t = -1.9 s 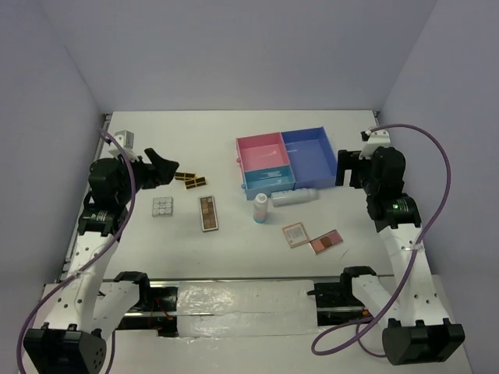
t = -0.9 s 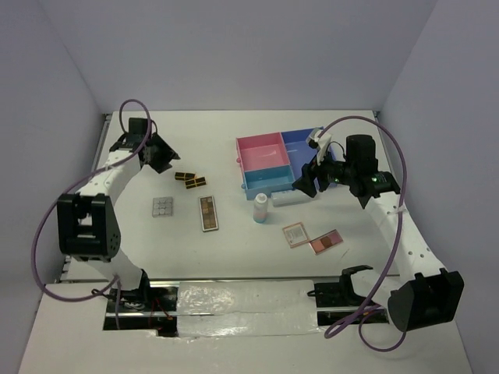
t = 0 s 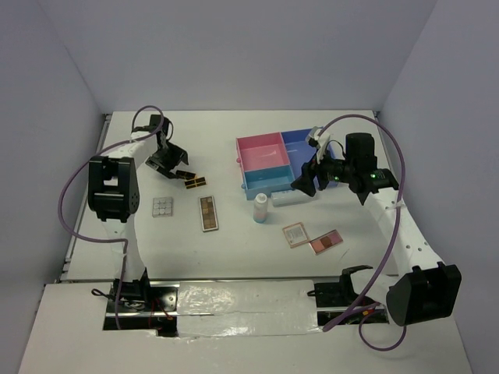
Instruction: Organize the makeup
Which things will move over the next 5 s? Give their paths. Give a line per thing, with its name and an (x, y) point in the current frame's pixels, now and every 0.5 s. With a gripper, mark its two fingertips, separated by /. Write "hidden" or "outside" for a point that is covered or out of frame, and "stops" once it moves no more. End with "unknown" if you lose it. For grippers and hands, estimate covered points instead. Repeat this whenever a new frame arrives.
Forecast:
black and gold lipstick: (186, 175) (188, 173) (205, 143) (249, 136) (258, 152) (262, 157) hidden hidden hidden (262, 157) (262, 157)
robot's left gripper: (176, 178)/(186, 165) (181, 173)/(185, 169) (197, 142)/(202, 137) (248, 128)/(253, 126) (244, 140)/(259, 136) (227, 138)/(228, 138) (168, 163)/(191, 160) (157, 184)/(164, 182) (146, 192)/(158, 187) (145, 196)/(158, 189) (146, 198)/(159, 191)
robot's right gripper: (291, 184)/(301, 169) (293, 182)/(304, 168) (296, 181)/(301, 174) (297, 189)/(302, 178) (296, 191)/(304, 175) (291, 193)/(298, 176) (248, 194)/(245, 169) (205, 188)/(199, 168) (203, 191)/(196, 173) (203, 191)/(198, 176) (200, 192)/(197, 187)

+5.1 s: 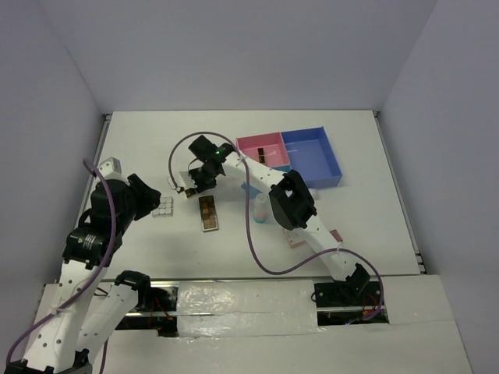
black and gold lipstick: (195, 190) (200, 156) (259, 136) (255, 156) (245, 157) stops
clear grid palette: (162, 206) (162, 206) (162, 206) (162, 206) (162, 206) (162, 206) (161, 206) (174, 200) (192, 190) (229, 172) (271, 154)
robot's left gripper: (146, 198)/(159, 191) (149, 196)/(168, 187) (156, 197)/(180, 188) (155, 197)/(179, 189) (151, 203)/(175, 195) (150, 210)/(174, 202) (149, 208)/(172, 202) (154, 208)/(173, 202) (181, 191)/(199, 187) (220, 167)/(237, 168) (272, 146)/(287, 148)
robot's right gripper: (199, 193)/(196, 188) (205, 159)/(204, 152) (262, 139)/(264, 134) (260, 155)/(263, 142) (267, 146)/(277, 126) (275, 165)/(284, 147) (274, 165)/(284, 148) (275, 166)/(284, 150) (285, 160)/(285, 160) (296, 160)/(296, 160) (310, 156)/(310, 155)

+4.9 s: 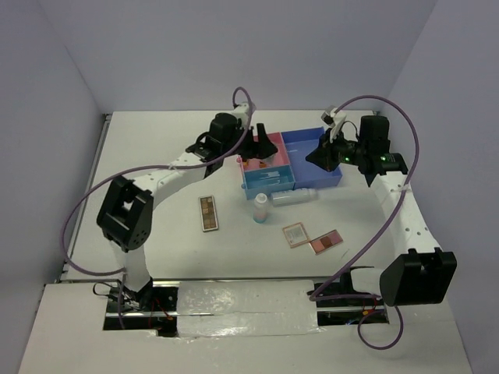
clear grid palette: (266, 154) (298, 154) (295, 158) (281, 165) (274, 175) (273, 176) (271, 180) (268, 182) stops
robot's left gripper: (261, 148)/(277, 150) (296, 146)/(309, 148) (297, 147)/(310, 149) (269, 156)/(287, 157) (262, 164)/(281, 164) (257, 167)/(277, 166) (254, 171)/(277, 169) (247, 163)/(259, 162) (183, 189)/(207, 184) (175, 202)/(198, 194) (175, 205)/(198, 197)
robot's right gripper: (306, 157)/(307, 157) (315, 157)/(316, 156) (317, 158)/(318, 157) (317, 159)/(317, 158) (316, 159)/(317, 159) (315, 162)/(317, 160) (308, 174)/(320, 160) (312, 209)/(314, 184) (330, 252)/(322, 228) (329, 248)/(322, 226) (328, 252)/(321, 235)

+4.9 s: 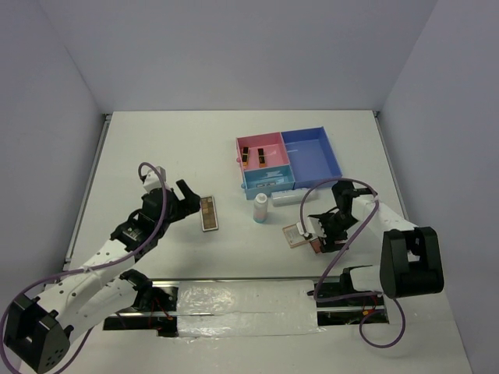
pink blush palette: (326, 242) (327, 242) hidden hidden hidden (269, 182) stops
long brown eyeshadow palette: (208, 213) (208, 213) (208, 213) (208, 213) (208, 213) (208, 213) (208, 213) (208, 213) (208, 213) (211, 207) (228, 182)
robot's left gripper: (175, 204)/(198, 196) (176, 206)/(198, 198) (175, 206)/(198, 198) (176, 209)/(198, 200) (176, 209)/(198, 200) (180, 209)/(202, 201) (192, 212)/(202, 208) (195, 210)/(217, 204) (197, 211)/(218, 208) (200, 208)/(216, 206) (227, 160)/(242, 165)
robot's right gripper: (329, 252)/(320, 232) (327, 249)/(322, 236) (302, 208)/(301, 193) (275, 173)/(278, 158) (269, 177)/(270, 164) (268, 180)/(270, 161) (274, 175)/(277, 150) (292, 174)/(304, 147) (300, 179)/(315, 155) (303, 178)/(319, 154) (305, 179)/(322, 155)

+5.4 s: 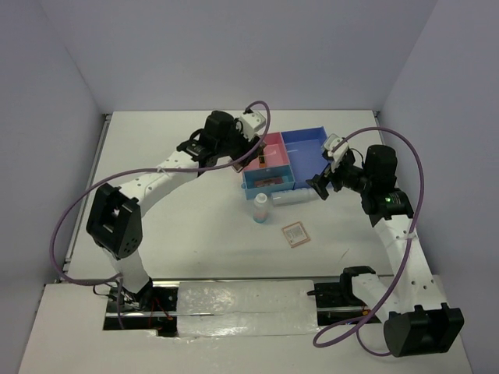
long brown eyeshadow palette: (249, 156) (270, 161) (271, 167) (267, 173) (267, 179) stops
robot's left gripper: (247, 144)/(258, 155) (273, 150)/(279, 163) (268, 159)/(272, 168) (268, 168)/(272, 175) (265, 164)/(272, 175) (251, 141)/(257, 147) (197, 172)/(217, 177) (181, 183)/(204, 183) (181, 188)/(203, 187) (181, 187)/(203, 186) (179, 184)/(200, 184)
robot's right gripper: (307, 179)/(324, 156) (313, 177)/(332, 155) (313, 178)/(332, 157) (313, 178)/(332, 157) (313, 179)/(331, 158) (307, 228)/(305, 200) (298, 247)/(290, 222) (298, 244)/(290, 220) (300, 245)/(292, 223) (303, 240)/(296, 221) (302, 190)/(302, 169)

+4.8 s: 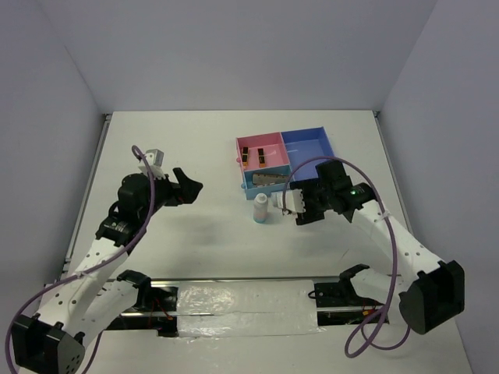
robot's right gripper: (302, 212)/(299, 191) (298, 177)/(298, 156) (291, 170)/(287, 150) (291, 167)/(285, 149) (290, 173)/(283, 154) (290, 175)/(281, 154) (286, 174)/(284, 149) (290, 163)/(291, 161) (290, 158)/(301, 151) (283, 167)/(292, 165) (285, 165)/(290, 164)

